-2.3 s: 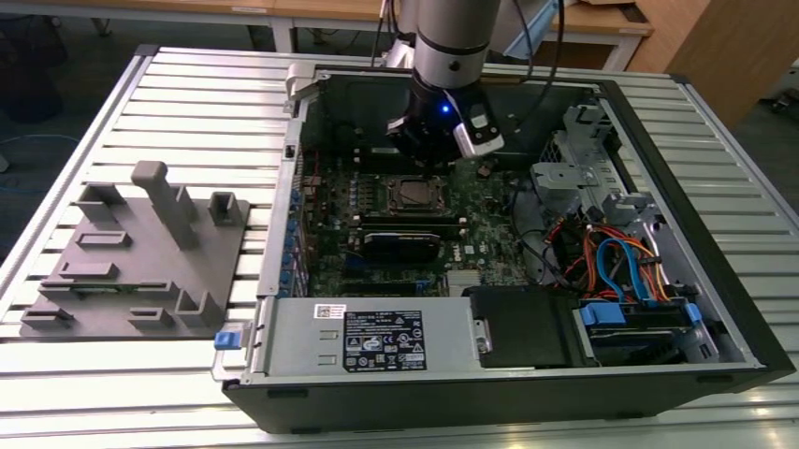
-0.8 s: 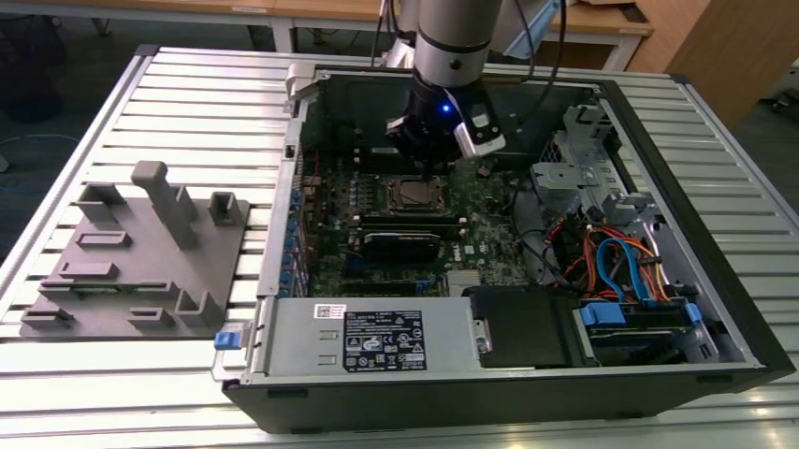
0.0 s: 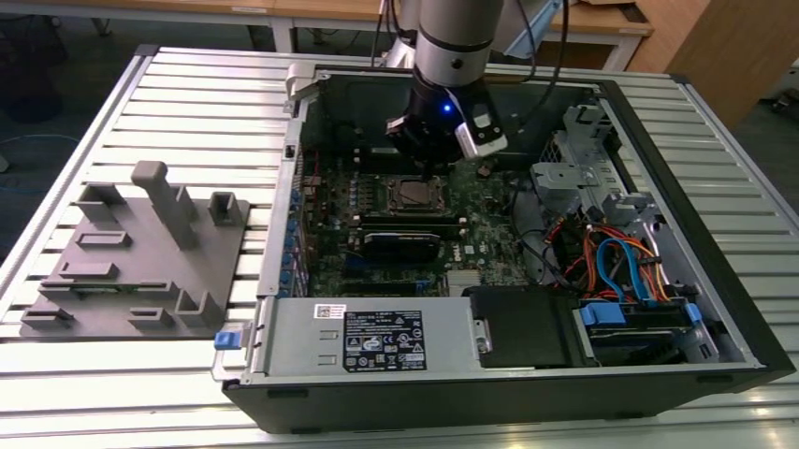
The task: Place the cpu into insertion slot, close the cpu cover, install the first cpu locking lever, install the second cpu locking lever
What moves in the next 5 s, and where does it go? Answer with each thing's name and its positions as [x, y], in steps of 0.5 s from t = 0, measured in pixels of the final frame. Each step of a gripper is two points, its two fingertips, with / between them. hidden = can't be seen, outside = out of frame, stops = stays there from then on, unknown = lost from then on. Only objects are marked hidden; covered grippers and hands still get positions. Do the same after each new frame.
gripper: [425, 186]/[425, 186] [426, 190]/[426, 190] [426, 189]/[426, 189] [427, 188]/[427, 188] [427, 192]/[427, 191] [428, 196]/[428, 196] [428, 197]/[427, 197] [428, 201]/[428, 201] [428, 206]/[428, 206] [424, 206]/[424, 206] [420, 207]/[420, 207]

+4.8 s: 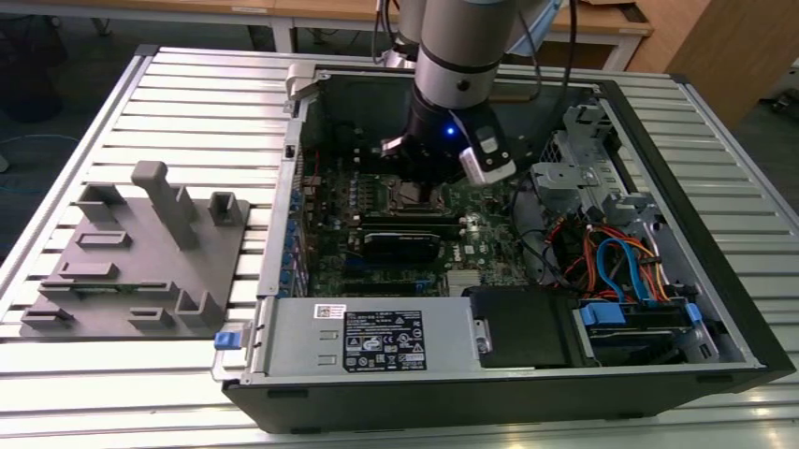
gripper: [422, 207]/[422, 207] [418, 207]/[418, 207] [416, 208]/[416, 208] [411, 210]/[411, 210] [406, 212]/[406, 212] [402, 212]/[402, 212] [400, 216]/[400, 216] stops

